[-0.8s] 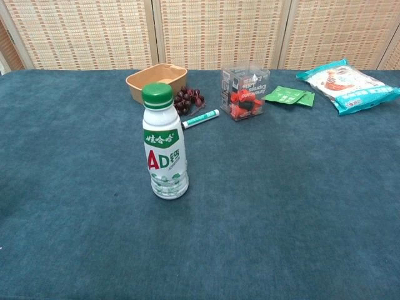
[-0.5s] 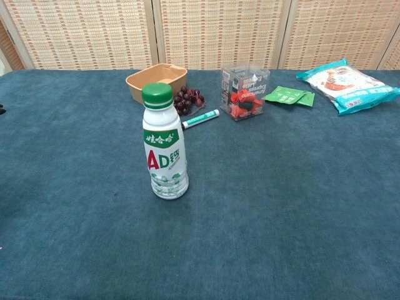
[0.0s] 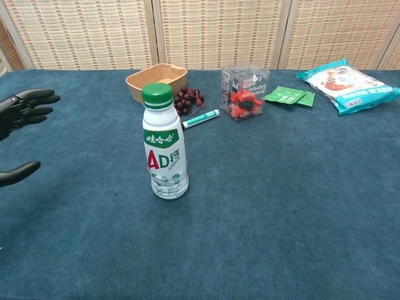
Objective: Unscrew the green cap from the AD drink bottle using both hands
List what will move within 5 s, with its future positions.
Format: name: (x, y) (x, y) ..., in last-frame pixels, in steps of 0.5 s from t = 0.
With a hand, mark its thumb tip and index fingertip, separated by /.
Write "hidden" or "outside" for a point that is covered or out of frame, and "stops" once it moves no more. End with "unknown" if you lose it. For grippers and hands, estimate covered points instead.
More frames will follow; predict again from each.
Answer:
white AD drink bottle: (165, 148) (165, 148) (167, 148) (170, 148) (176, 150) (183, 152) (188, 154) (190, 155) (192, 156) stops
green bottle cap: (157, 93) (157, 93) (160, 94) (168, 94) (178, 94) (184, 93) (192, 96) (196, 98) (198, 101) stops
left robot hand: (39, 164)/(54, 92) (110, 157)/(123, 101) (165, 152)/(174, 106) (185, 151)/(189, 112) (192, 150)/(193, 124) (199, 151)/(200, 126) (206, 153)/(206, 128) (208, 155)/(208, 130) (211, 158)/(210, 133) (211, 160)/(211, 135) (212, 162)/(212, 136)
right robot hand: outside outside outside outside (389, 107)/(334, 54) (318, 118)/(271, 84) (276, 123)/(231, 90) (260, 128)/(216, 92) (241, 134)/(195, 95) (227, 134)/(178, 91) (245, 131)/(196, 87)

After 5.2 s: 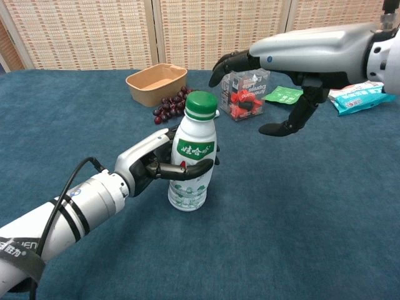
white AD drink bottle: (194, 157) (196, 157) (196, 158) (197, 159) (196, 159) (191, 156) (173, 146) (167, 145) (165, 143) (168, 145) (168, 146)
green bottle cap: (202, 103) (205, 103) (207, 104) (207, 106) (207, 106) (217, 101) (278, 97) (316, 135) (287, 194) (269, 213) (267, 215)
left robot hand: (213, 163)/(212, 137) (215, 163)/(214, 139) (216, 164)/(215, 140) (216, 166)/(216, 141) (215, 166)/(215, 142) (211, 163)/(210, 139) (192, 153)/(191, 129) (186, 152)/(186, 125) (185, 153)/(185, 115) (187, 153)/(188, 109) (160, 152)/(166, 97)
right robot hand: (259, 130)/(211, 86) (245, 135)/(194, 87) (231, 125)/(185, 80) (224, 121)/(195, 97) (218, 115)/(195, 95) (227, 112)/(205, 89) (288, 107)/(266, 87) (326, 144)/(303, 127) (335, 158)/(292, 117) (342, 152)/(294, 103) (352, 141)/(303, 88)

